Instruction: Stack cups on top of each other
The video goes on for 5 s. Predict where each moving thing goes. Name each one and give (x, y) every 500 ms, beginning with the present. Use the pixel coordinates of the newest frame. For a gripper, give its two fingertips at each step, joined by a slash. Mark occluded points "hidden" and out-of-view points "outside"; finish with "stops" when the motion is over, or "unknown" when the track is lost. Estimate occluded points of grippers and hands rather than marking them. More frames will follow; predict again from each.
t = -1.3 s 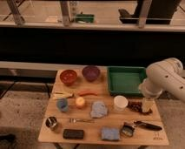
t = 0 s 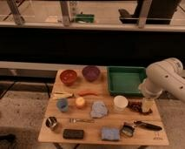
robot's right gripper: (145, 109)/(139, 88) (145, 109)/(139, 88) (145, 109)/(139, 88) (143, 110)/(138, 89) (136, 112)/(130, 91) (127, 117)/(121, 95) (117, 121)/(110, 98) (110, 124)/(103, 102) (104, 129)/(97, 106) (100, 132)/(94, 109) (97, 133)/(92, 110)

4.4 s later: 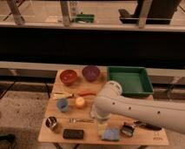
robot's right gripper: (101, 132)/(94, 109) (98, 133)/(92, 110) (95, 133)/(90, 111) (93, 132)/(88, 110) (91, 131)/(88, 109) (89, 131)/(85, 109) (73, 133)/(68, 111) (65, 140)/(60, 116) (68, 135)/(63, 114) (68, 134)/(63, 112) (67, 133)/(64, 112)

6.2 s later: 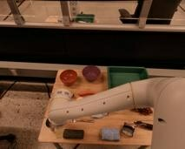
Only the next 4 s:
shiny steel cup: (52, 123) hidden hidden hidden hidden hidden hidden hidden (47, 124)
robot's right gripper: (58, 137)/(54, 113) (52, 141)/(46, 117) (47, 147)/(40, 123) (48, 146)/(42, 123) (50, 146)/(44, 123) (51, 145)/(45, 123) (48, 137)/(46, 127) (48, 135)/(46, 127) (46, 129)/(45, 125)

